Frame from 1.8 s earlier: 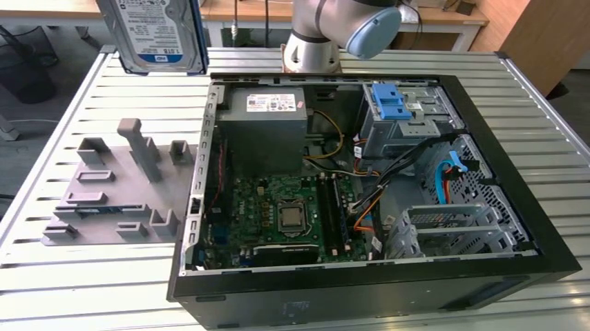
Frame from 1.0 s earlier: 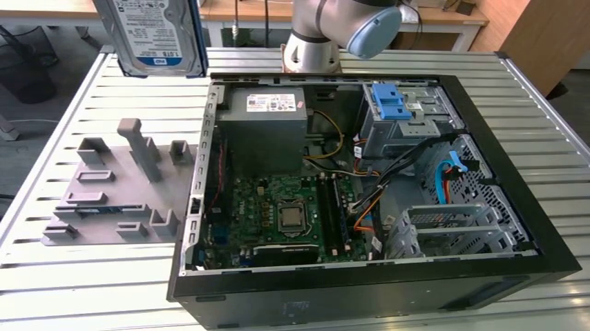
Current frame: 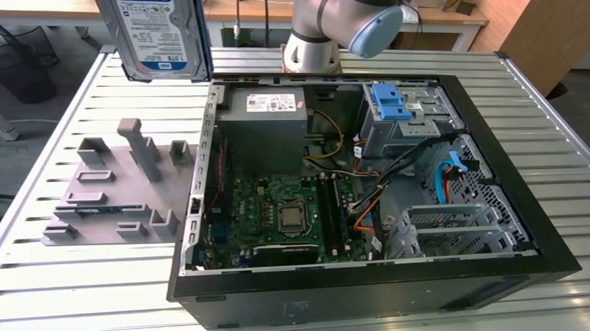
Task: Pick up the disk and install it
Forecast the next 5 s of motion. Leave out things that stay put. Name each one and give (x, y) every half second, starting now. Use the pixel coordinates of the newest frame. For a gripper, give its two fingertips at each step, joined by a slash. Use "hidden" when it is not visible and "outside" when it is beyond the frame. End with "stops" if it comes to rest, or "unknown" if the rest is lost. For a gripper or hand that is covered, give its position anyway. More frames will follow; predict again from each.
hard disk in blue caddy: (156, 22) (157, 24) (156, 26) (154, 28) (155, 28) (159, 28) (168, 28) (179, 28) (192, 28) (204, 27) (213, 28)
gripper: outside outside outside/(110, 2) outside/(109, 5) outside/(108, 5) outside/(113, 5) outside/(125, 5) outside/(135, 6) outside/(151, 6) outside/(163, 6) outside/(175, 6)

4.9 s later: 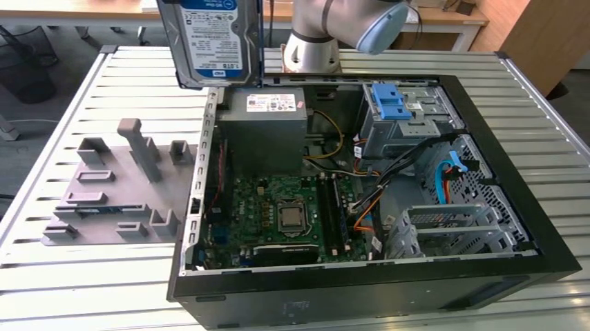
hard disk in blue caddy: (213, 27) (213, 32) (213, 37) (220, 38) (229, 39) (238, 40) (239, 40) (239, 43) (242, 47) (255, 49) (259, 52)
gripper: outside/(174, 6) outside/(176, 8) (179, 3)/(174, 15) (181, 6)/(177, 19) (195, 7)/(191, 19) (205, 7)/(202, 19) (206, 7)/(203, 19) (206, 10)/(202, 22) (207, 14)/(203, 27) (222, 15)/(219, 28) (226, 19)/(224, 33)

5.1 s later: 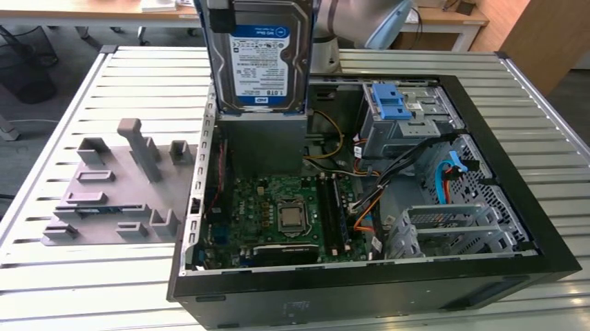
hard disk in blue caddy: (259, 52) (272, 53) (284, 54) (296, 55) (296, 55) (297, 55) (297, 56) (297, 57) (298, 58) (304, 60) (314, 60)
gripper: (226, 20)/(224, 33) (237, 21)/(236, 34) (251, 22)/(250, 36) (263, 24)/(262, 37) (263, 24)/(263, 37) (263, 24)/(263, 37) (263, 24)/(263, 37) (263, 25)/(263, 39) (263, 27)/(263, 41) (268, 27)/(268, 41) (281, 28)/(281, 42)

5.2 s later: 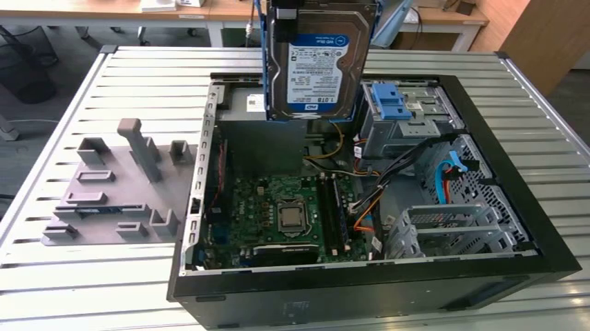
hard disk in blue caddy: (318, 60) (318, 61) (319, 62) (319, 63) (319, 63) (321, 64) (326, 64) (331, 74) (333, 78) stops
gripper: (283, 28)/(284, 42) (284, 30)/(285, 44) (284, 31)/(285, 46) (284, 31)/(285, 46) (284, 32)/(285, 46) (284, 32)/(285, 46) (292, 32)/(293, 47) (297, 42)/(299, 57) (298, 48)/(300, 64) stops

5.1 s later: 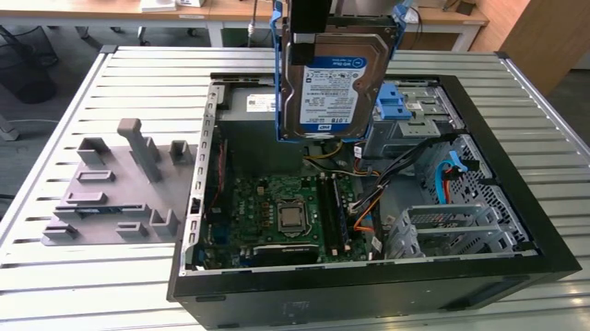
hard disk in blue caddy: (333, 80) (333, 81) (334, 86) (336, 94) (344, 95) (355, 96) (358, 100) (363, 104) (368, 108) (373, 111) (381, 113)
gripper: (298, 48)/(300, 64) (298, 48)/(300, 64) (299, 52)/(301, 69) (300, 61)/(302, 78) (303, 63)/(305, 81) (318, 64)/(322, 81) (322, 66)/(326, 84) (324, 73)/(327, 92) (325, 78)/(329, 96) (335, 79)/(339, 98) (344, 81)/(349, 99)

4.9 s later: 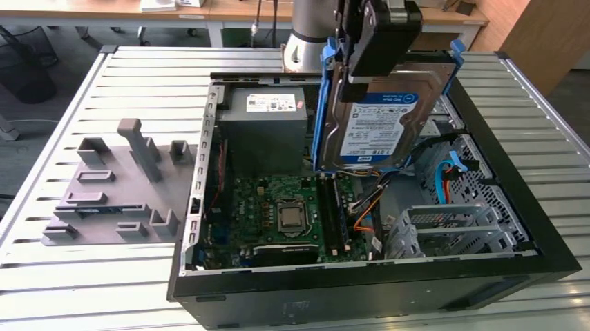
hard disk in blue caddy: (381, 113) (381, 113) (382, 116) (384, 120) (395, 129) (408, 136) (422, 142) (432, 147) (444, 150) (450, 156) (458, 162)
gripper: (344, 81)/(348, 99) (345, 81)/(349, 99) (345, 81)/(350, 99) (346, 86)/(351, 105) (352, 97)/(358, 118) (371, 103)/(378, 124) (387, 110)/(394, 131) (396, 115)/(404, 137) (411, 118)/(420, 139) (418, 122)/(427, 144) (425, 130)/(435, 153)

